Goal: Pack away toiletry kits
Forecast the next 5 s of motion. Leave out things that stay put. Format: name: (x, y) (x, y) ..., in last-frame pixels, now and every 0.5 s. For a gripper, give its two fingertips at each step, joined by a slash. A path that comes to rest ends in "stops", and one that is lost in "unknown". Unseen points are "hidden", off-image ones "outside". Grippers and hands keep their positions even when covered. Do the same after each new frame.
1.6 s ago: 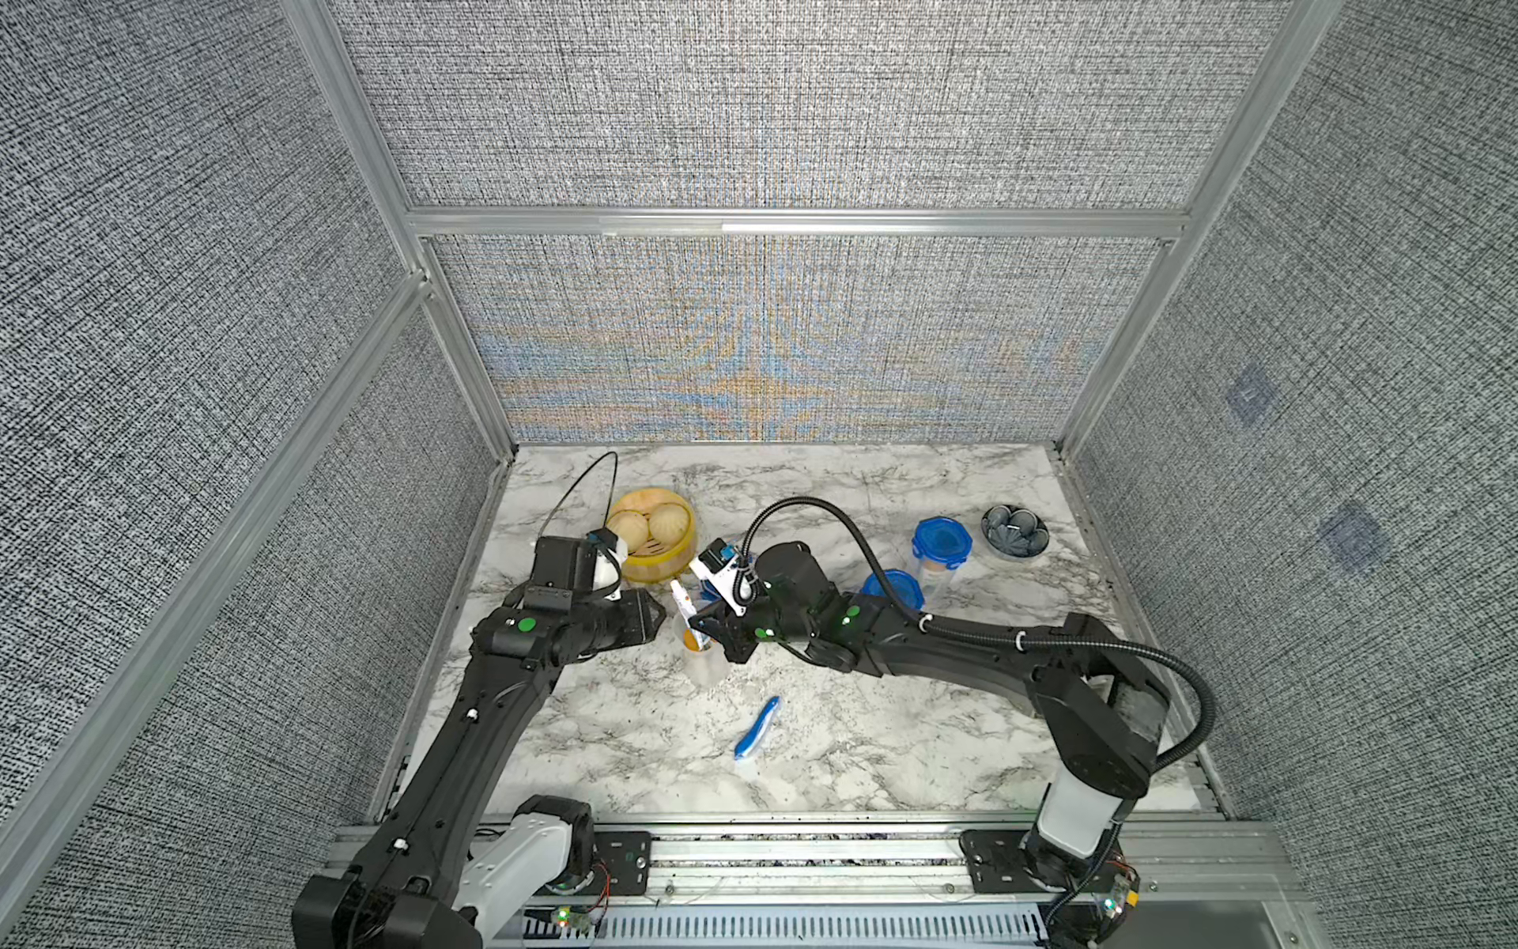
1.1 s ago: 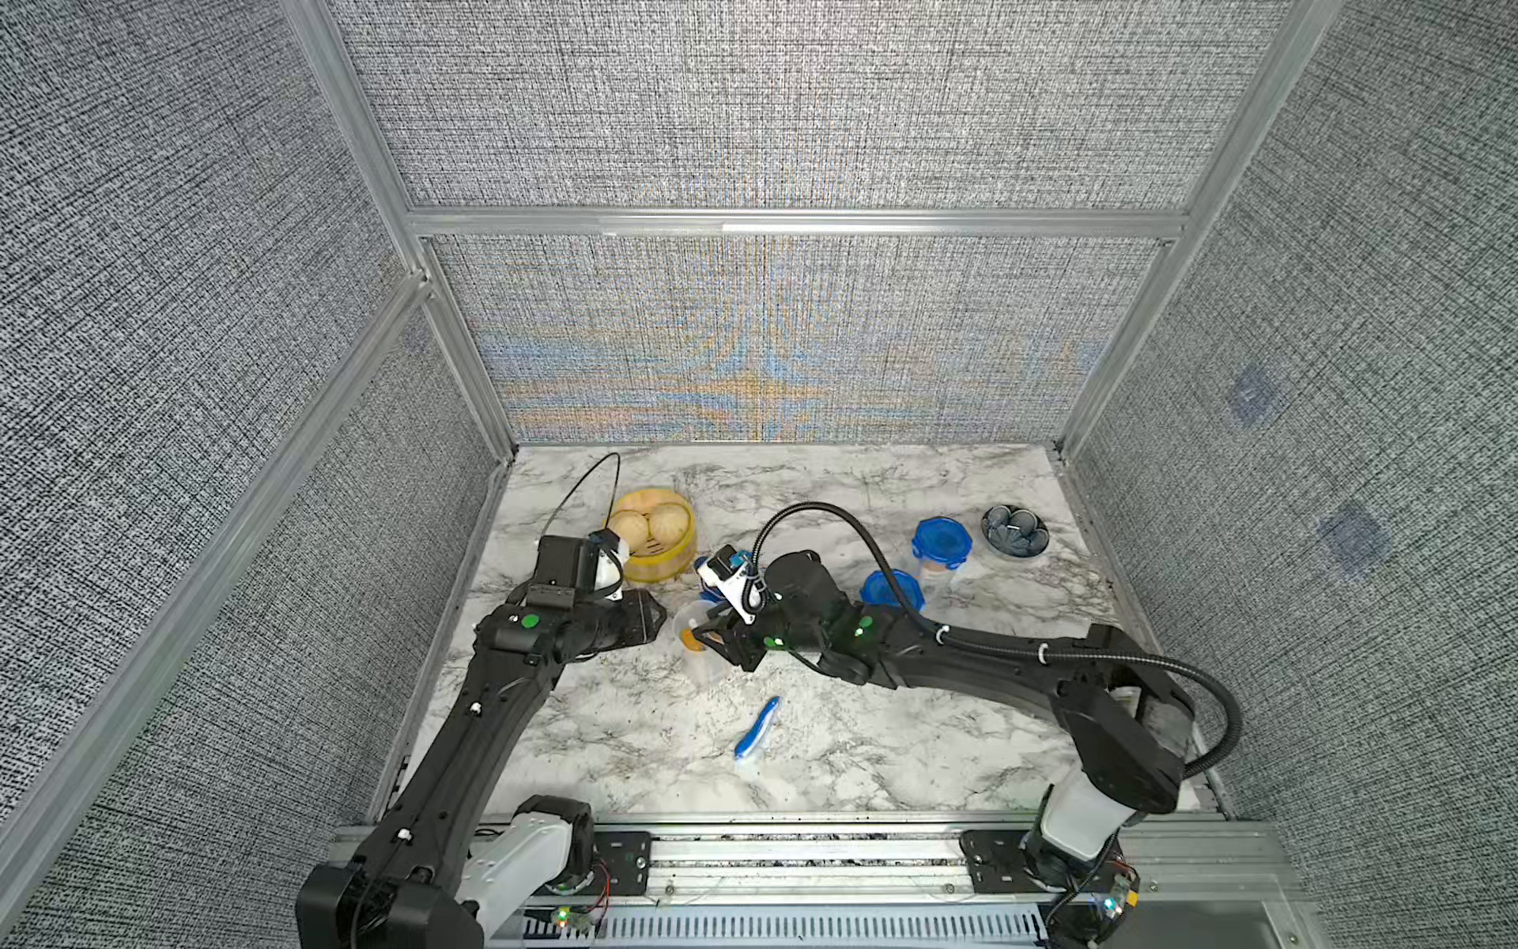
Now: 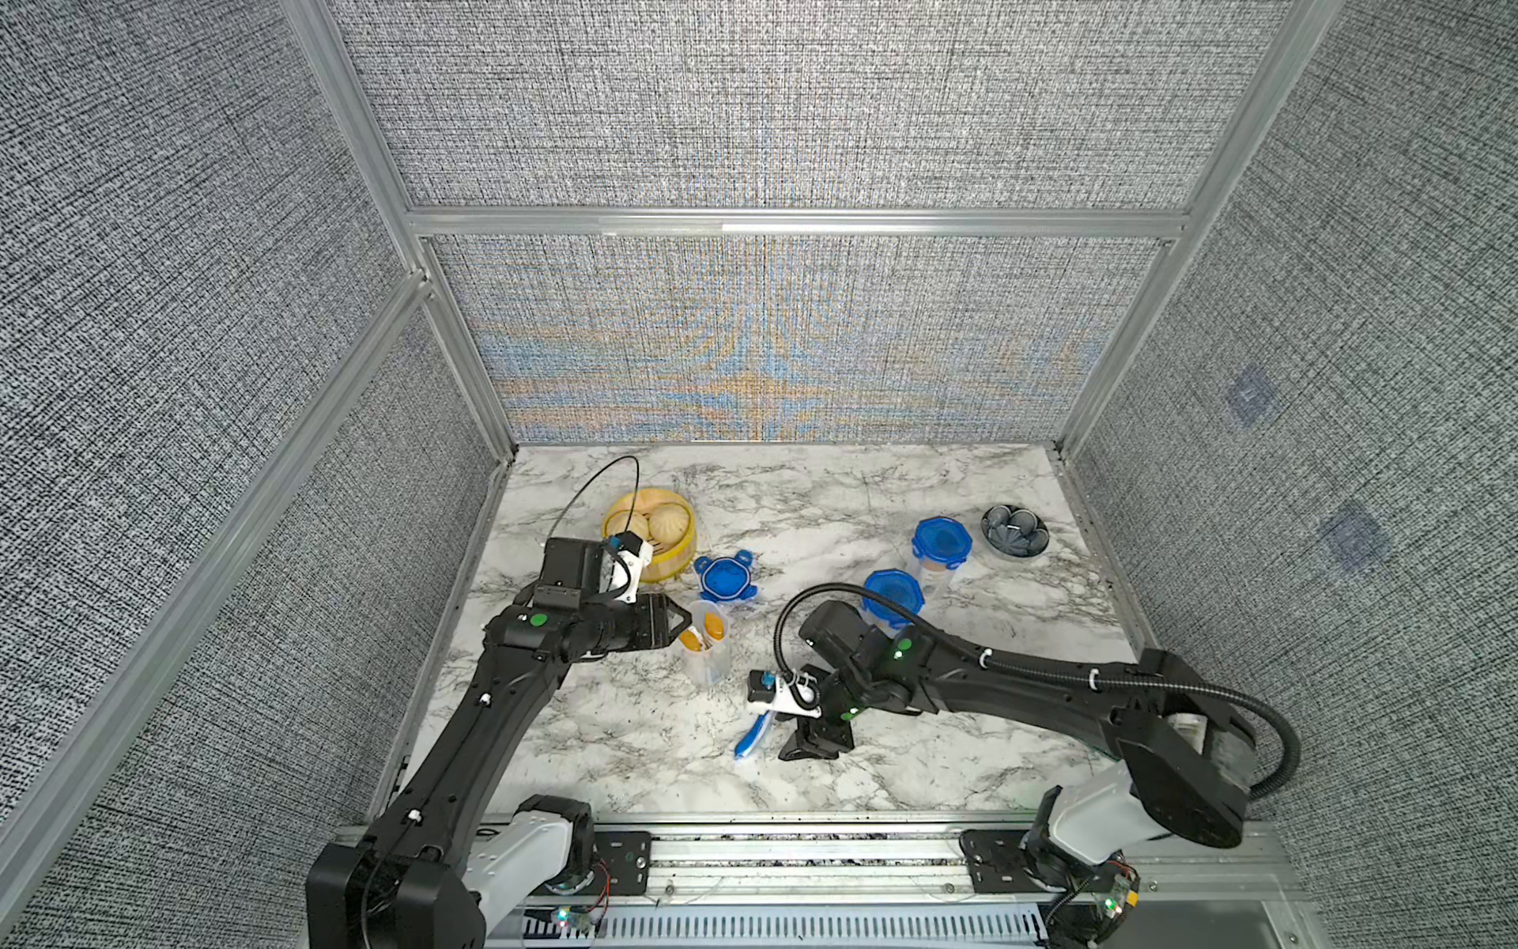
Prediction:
blue toothbrush: (757, 726) hidden hidden hidden (723, 574) (711, 584) (704, 606) (707, 630) (709, 645) stops
robot's left gripper: (665, 622)/(690, 619) (662, 624)/(688, 621) (659, 629)/(685, 626) (663, 629)/(688, 626) (660, 628)/(686, 625) (636, 628)/(664, 623) (625, 626)/(653, 619) (627, 628)/(655, 622) (644, 620)/(675, 615) (647, 598)/(678, 585) (660, 591)/(687, 582)
robot's right gripper: (782, 757)/(780, 720) (755, 763)/(734, 723) (758, 762)/(743, 738) (755, 740)/(748, 725) (724, 617)/(724, 601) (682, 570)/(683, 558) (670, 601)/(672, 590) (675, 626)/(681, 604) (749, 509)/(767, 502) (751, 555)/(770, 552) (759, 587)/(777, 584)

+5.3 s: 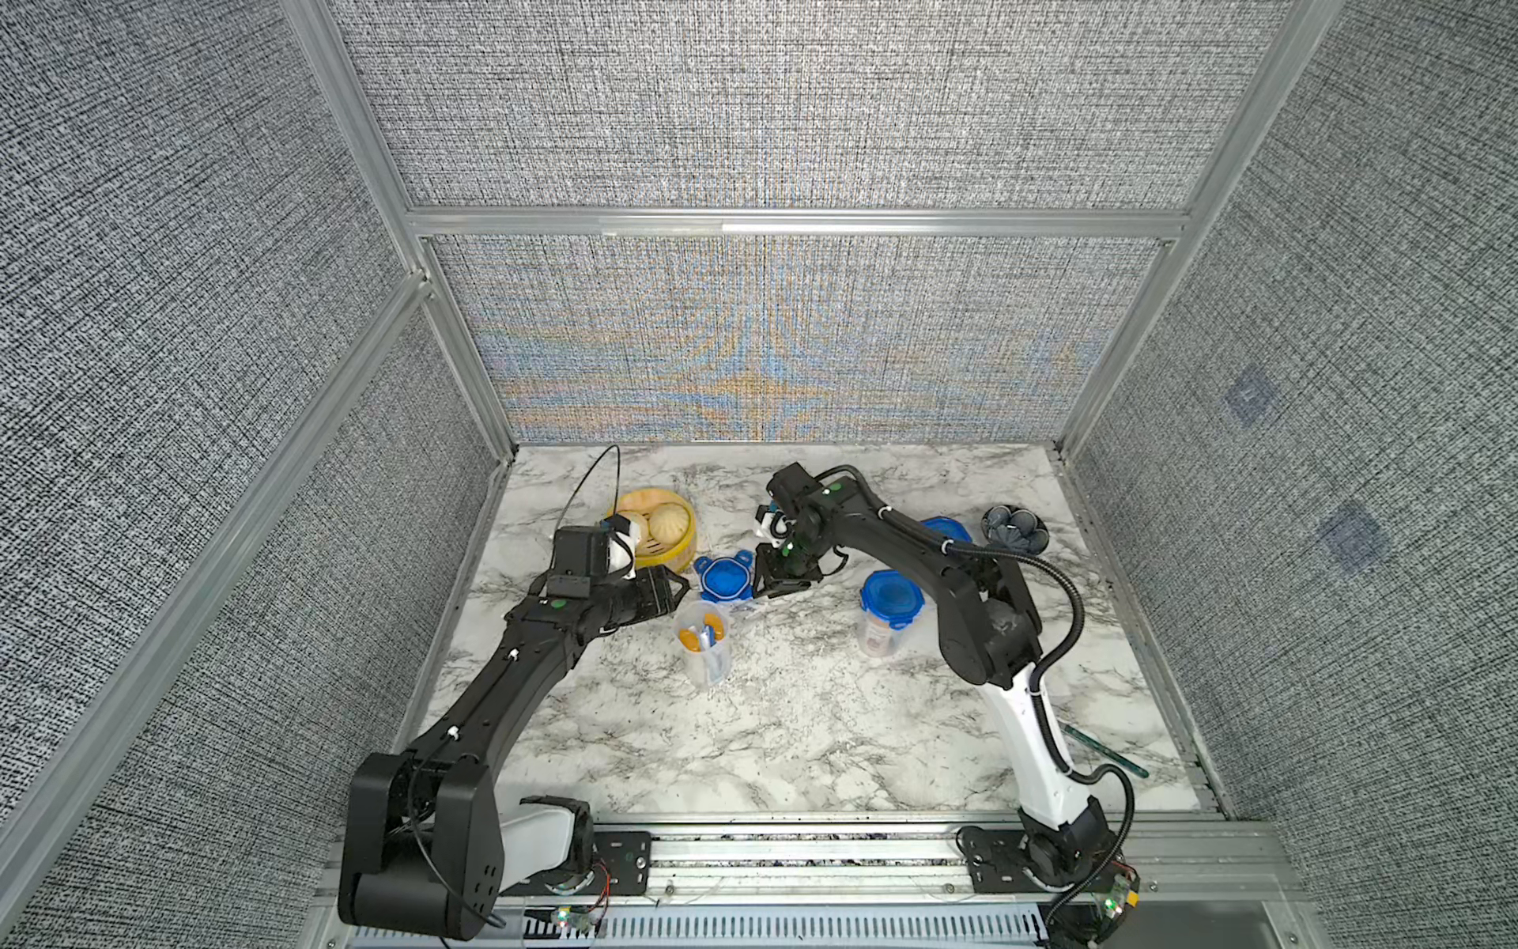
blue clip-on lid: (726, 577) (726, 577) (726, 577) (735, 569) (737, 540) (738, 523) (736, 546) (734, 545) (740, 536) stops
robot's left gripper: (660, 594)/(687, 585) (659, 592)/(687, 585) (659, 595)/(687, 588) (658, 591)/(685, 583) (671, 526)/(702, 526) (685, 527)/(711, 554) (697, 518)/(713, 548) (714, 539)/(716, 543) (718, 528)/(719, 533) (725, 532)/(726, 538) (725, 521)/(728, 550)
robot's right gripper: (754, 594)/(769, 594) (748, 590)/(765, 596) (742, 588)/(752, 593) (760, 574)/(761, 575) (779, 512)/(780, 511) (773, 527)/(774, 525) (774, 538)/(775, 537) (771, 538)/(771, 536) (784, 569)/(791, 523) (766, 554)/(767, 519) (761, 541)/(761, 539)

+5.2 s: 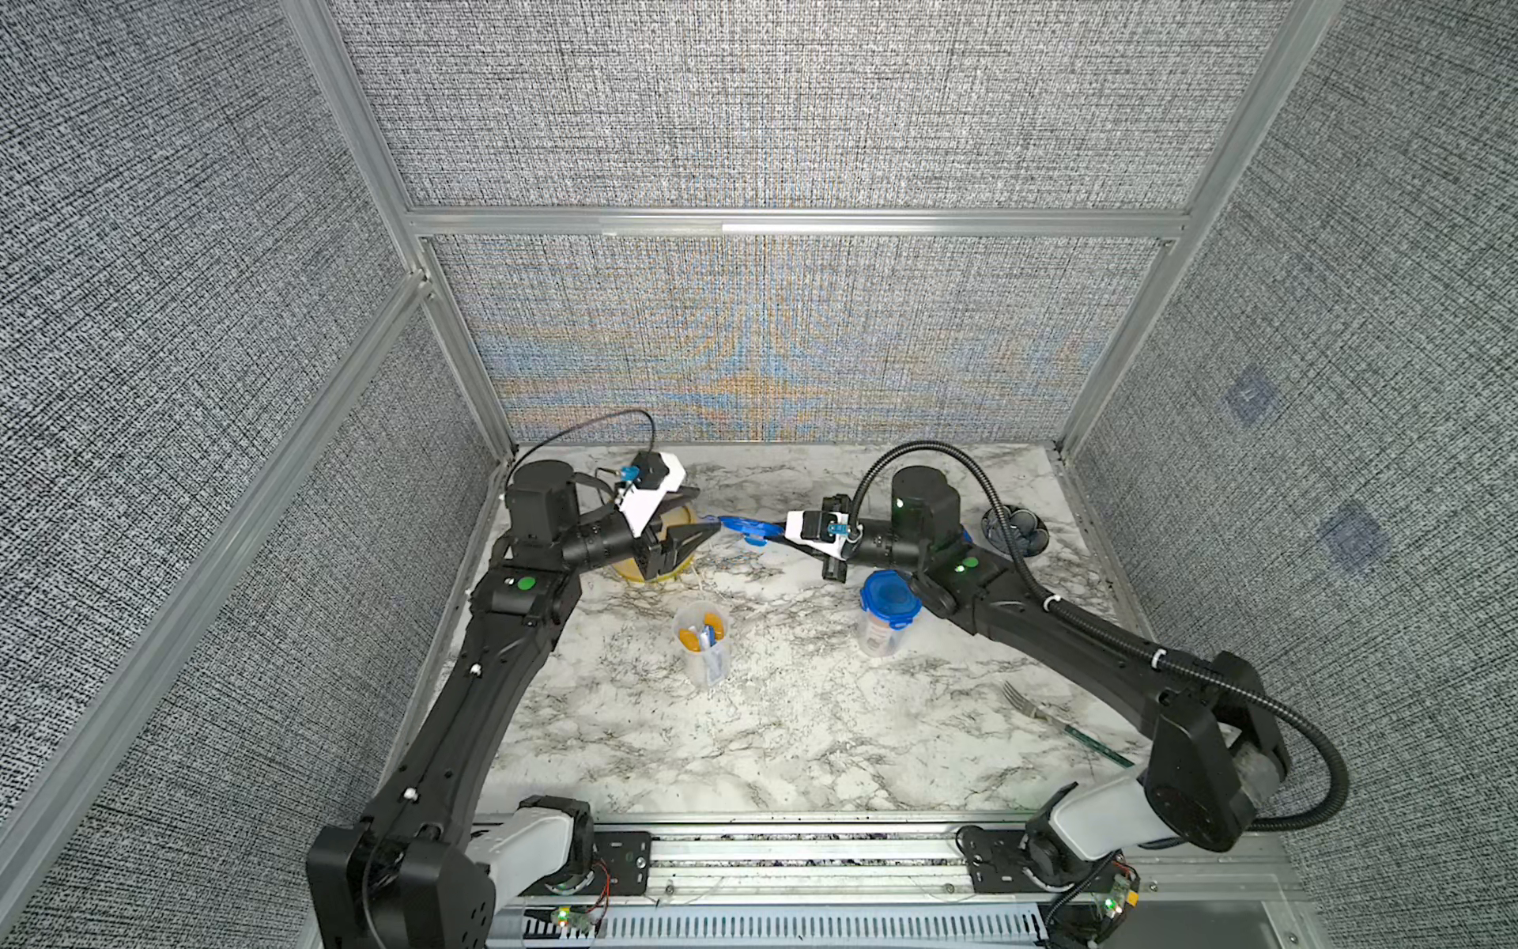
blue clip-on lid: (752, 529) (729, 561) (706, 593) (691, 611) (697, 609) (699, 612) (698, 612) (697, 610) (697, 614) stops
robot's left gripper: (699, 493)/(718, 524) (622, 553)/(664, 544) (614, 596)/(659, 583) (614, 619)/(657, 605) (631, 622)/(667, 609) (644, 621)/(673, 609) (648, 617)/(677, 606) stops
robot's right gripper: (765, 535)/(766, 529) (743, 569)/(744, 564) (727, 605)/(726, 601) (711, 614)/(711, 611) (716, 614)/(716, 611) stops

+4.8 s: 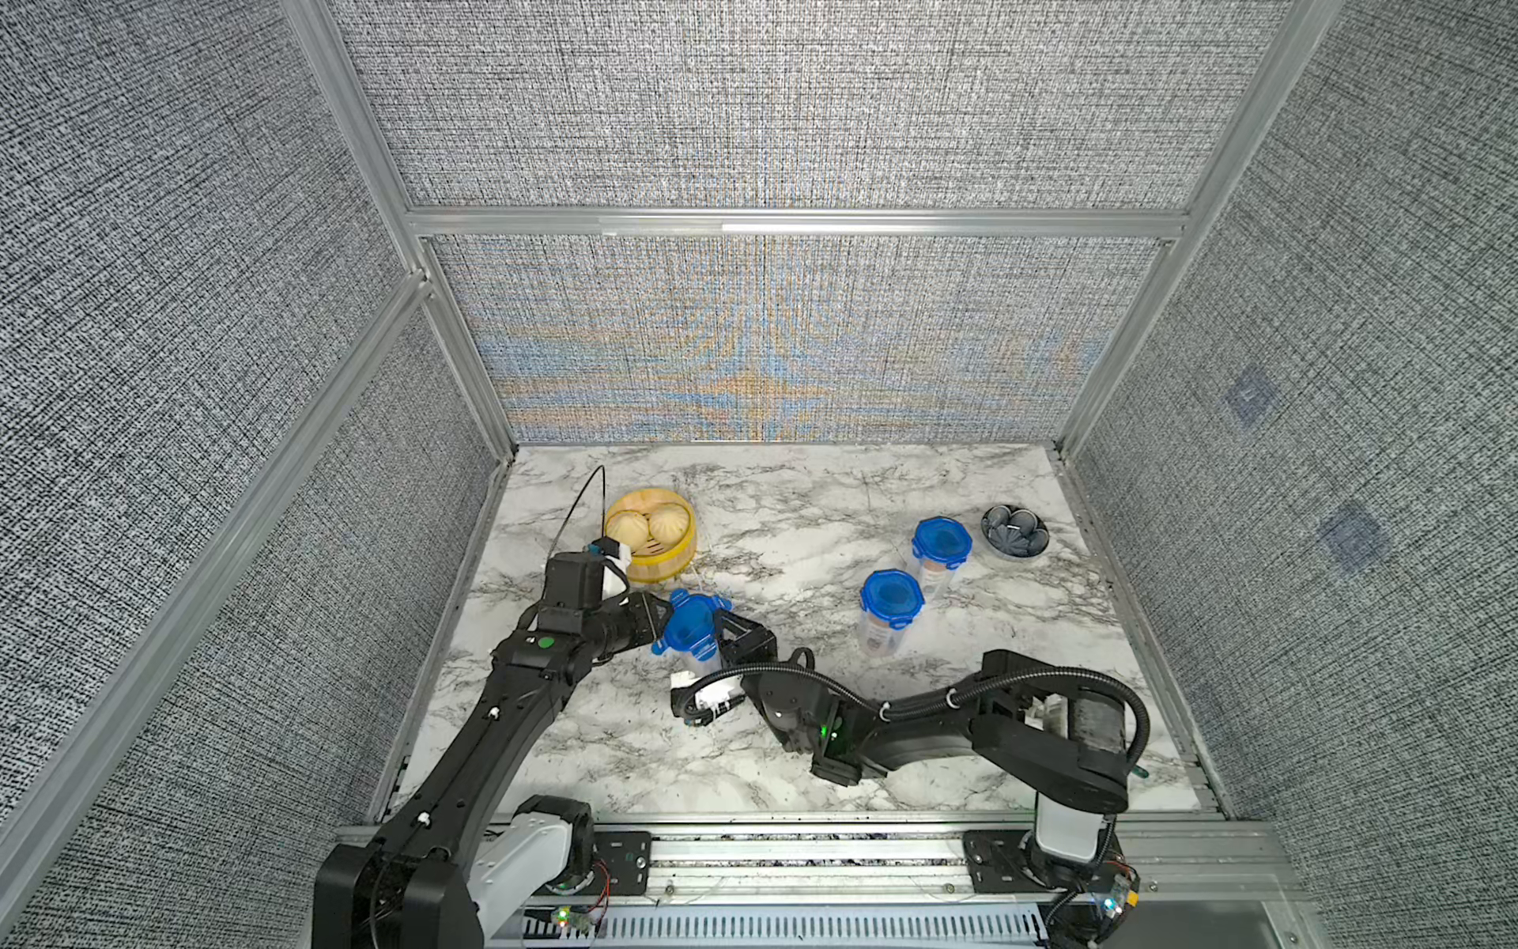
robot's left gripper: (658, 615)/(671, 610) (661, 618)/(676, 614) (666, 616)/(681, 613) (670, 616)/(684, 612) (672, 617)/(687, 614) (649, 614)/(680, 608) (598, 618)/(641, 609) stops
robot's right gripper: (720, 620)/(719, 610) (739, 621)/(738, 603) (746, 620)/(748, 597) (790, 608)/(810, 566) (765, 636)/(782, 594) (742, 629)/(776, 583) (691, 643)/(741, 598) (672, 636)/(723, 594) (674, 639)/(726, 599) stops

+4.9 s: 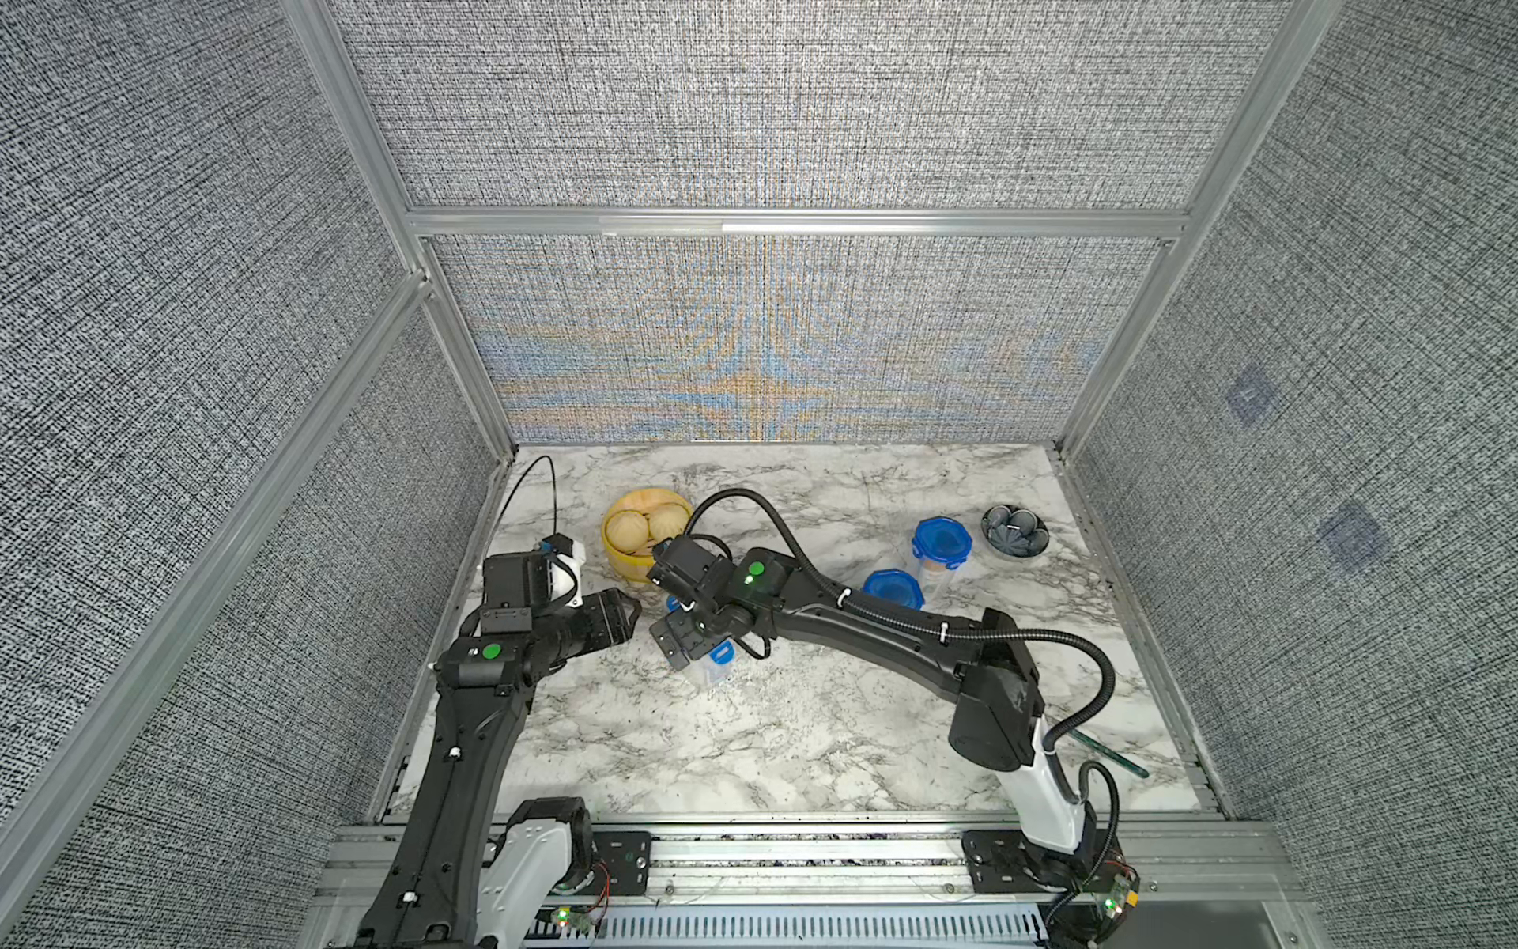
robot's left gripper: (600, 619)/(639, 607) (601, 618)/(639, 606) (600, 618)/(638, 607) (600, 609)/(651, 602) (657, 589)/(704, 629) (671, 590)/(708, 630) (682, 600)/(718, 638) (682, 600)/(721, 643) (681, 606)/(721, 651) stops
robot's right gripper: (669, 644)/(721, 606) (674, 644)/(720, 611) (676, 650)/(728, 612) (702, 621)/(756, 587) (784, 617)/(829, 599) (802, 610)/(842, 596) stops

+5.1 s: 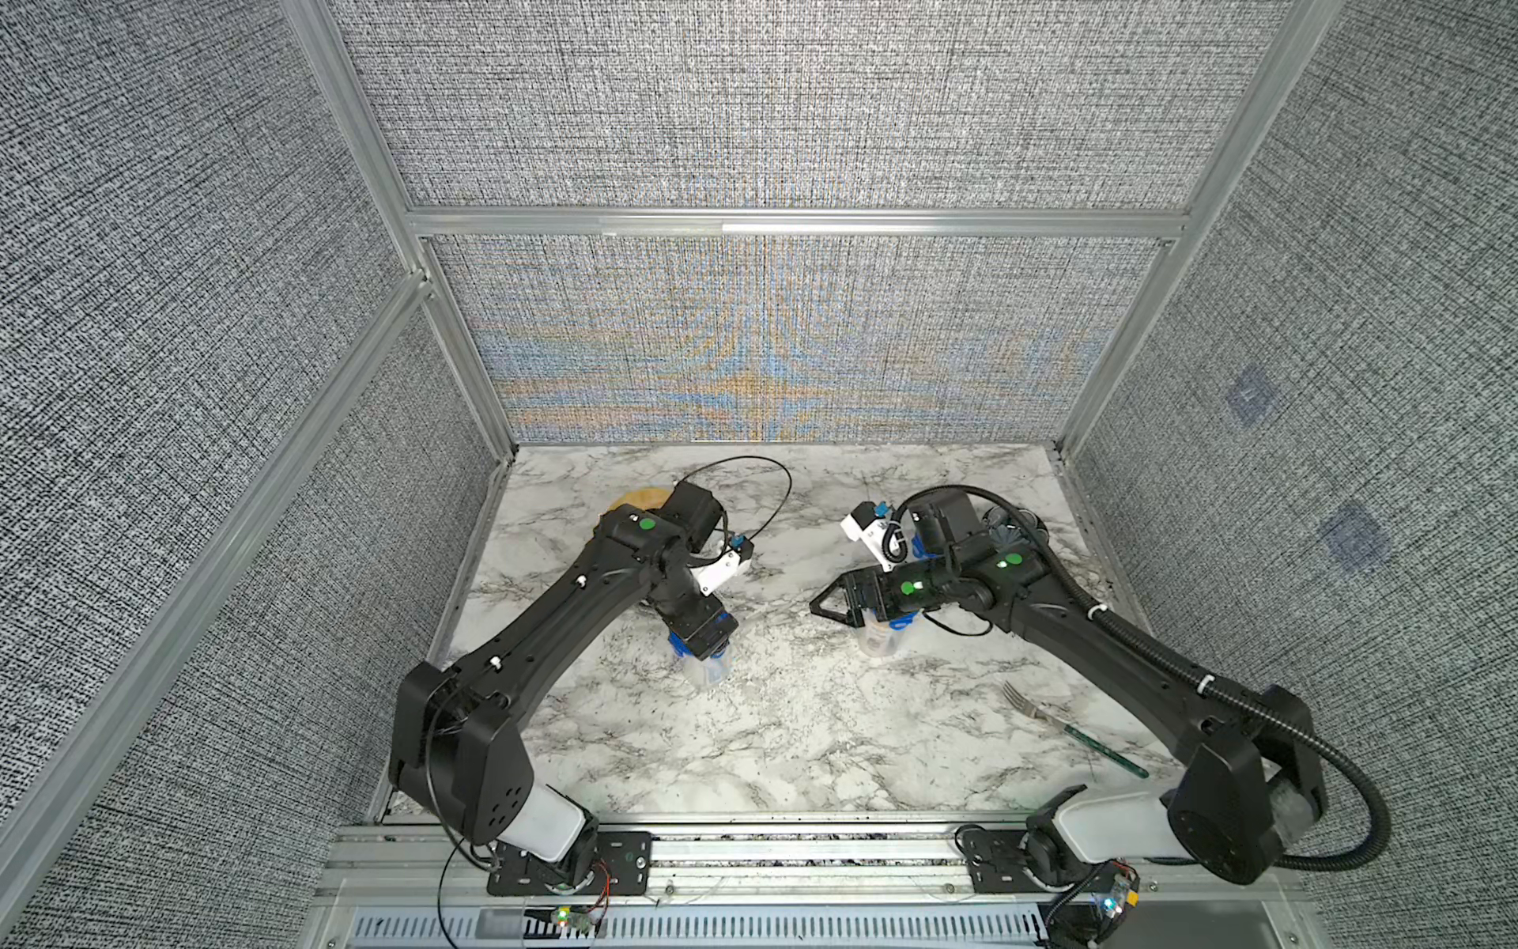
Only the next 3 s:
robot's left gripper: (679, 603)/(721, 648) (645, 555)/(705, 587) (550, 579)/(617, 570) (558, 593)/(620, 586) (561, 574)/(622, 569) stops
robot's right gripper: (812, 608)/(847, 599) (836, 574)/(875, 566) (970, 547)/(1029, 551) (964, 573)/(1022, 571) (950, 581)/(1005, 577) stops

